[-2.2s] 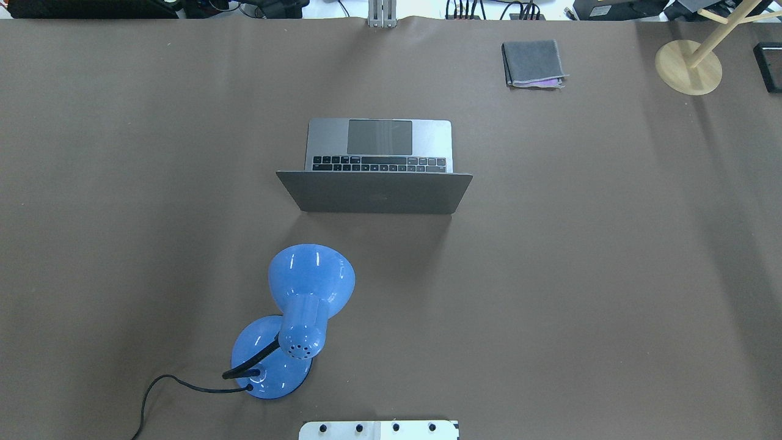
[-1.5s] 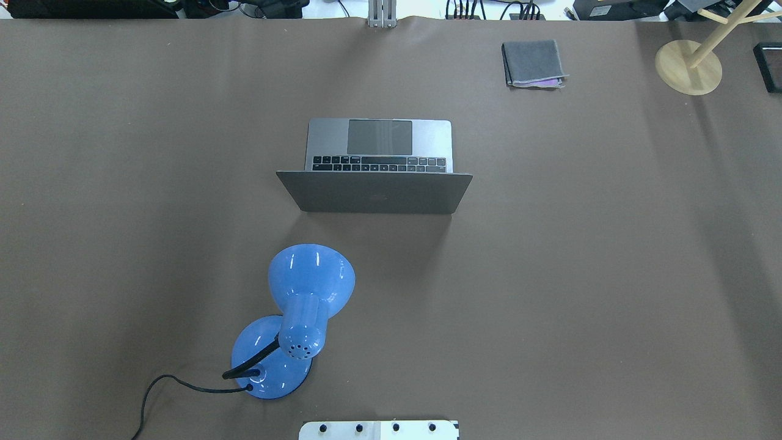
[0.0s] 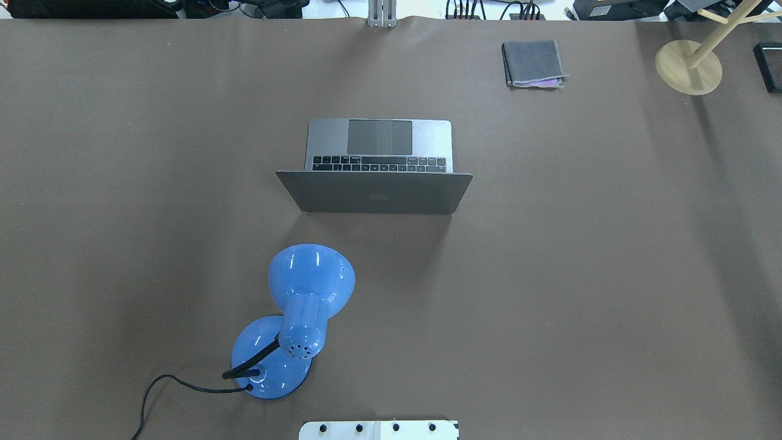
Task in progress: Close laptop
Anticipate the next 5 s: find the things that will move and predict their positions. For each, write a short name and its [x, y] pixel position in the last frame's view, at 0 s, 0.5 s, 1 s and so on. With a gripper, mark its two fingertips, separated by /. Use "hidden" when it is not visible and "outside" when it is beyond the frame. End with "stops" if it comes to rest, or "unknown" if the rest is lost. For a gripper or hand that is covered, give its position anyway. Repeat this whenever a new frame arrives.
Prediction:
robot's left gripper: outside outside outside outside outside [100, 158]/[100, 158] [183, 184]/[183, 184] [245, 213]/[245, 213] [275, 224]/[275, 224] [285, 220]/[285, 220] [293, 213]/[293, 213]
robot's right gripper: outside outside outside outside [747, 174]/[749, 174] [662, 184]/[662, 184] [570, 209]/[570, 209] [516, 236]/[516, 236] [471, 232]/[471, 232] [459, 227]/[459, 227] [456, 214]/[456, 214]

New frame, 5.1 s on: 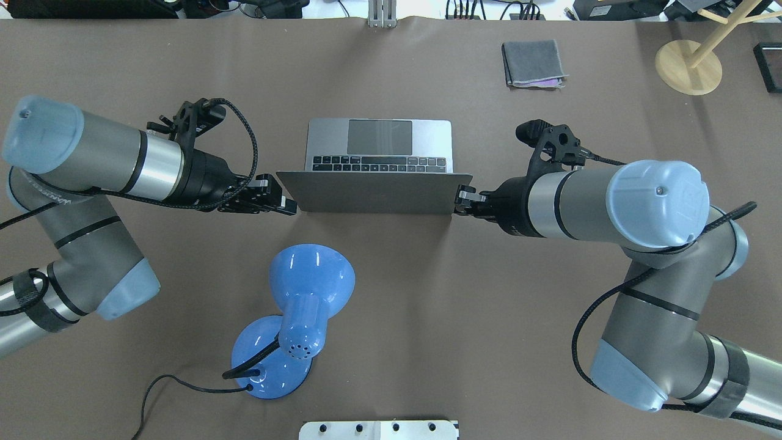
robot's left gripper: [295, 209]/[295, 209] [297, 205]/[297, 205] [301, 198]/[301, 198] [305, 181]/[305, 181] [310, 150]/[310, 150] [312, 135]/[312, 135] [314, 124]/[314, 124] [313, 119]/[313, 119] [309, 122]/[309, 122] [317, 118]/[317, 118] [289, 127]/[295, 126]
robot's right gripper: [457, 207]/[457, 207] [465, 191]/[465, 191] [469, 176]/[469, 176] [463, 163]/[463, 163] [460, 147]/[460, 147] [458, 136]/[458, 136] [453, 133]/[453, 133] [450, 133]/[450, 133] [450, 132]/[450, 132] [454, 129]/[454, 129] [511, 125]/[515, 126]

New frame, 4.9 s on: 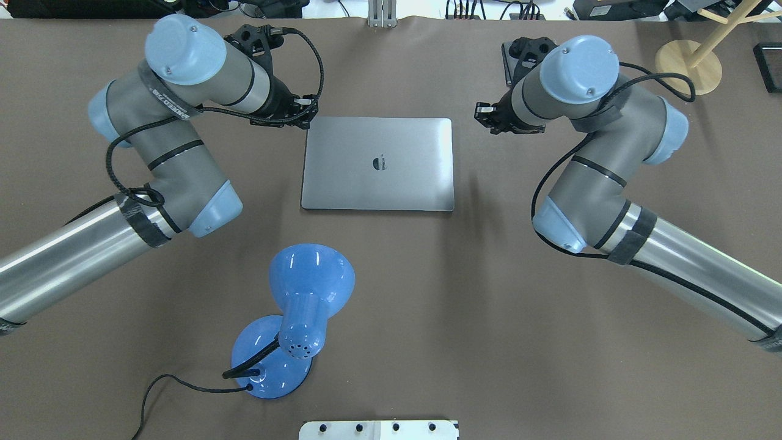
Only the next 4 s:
robot's left gripper: [305, 125]/[306, 125] [205, 118]/[239, 120] [15, 77]/[68, 95] outside outside outside outside outside outside
robot's right gripper: [494, 129]/[495, 129] [579, 110]/[604, 111] [743, 124]/outside outside outside outside outside outside outside

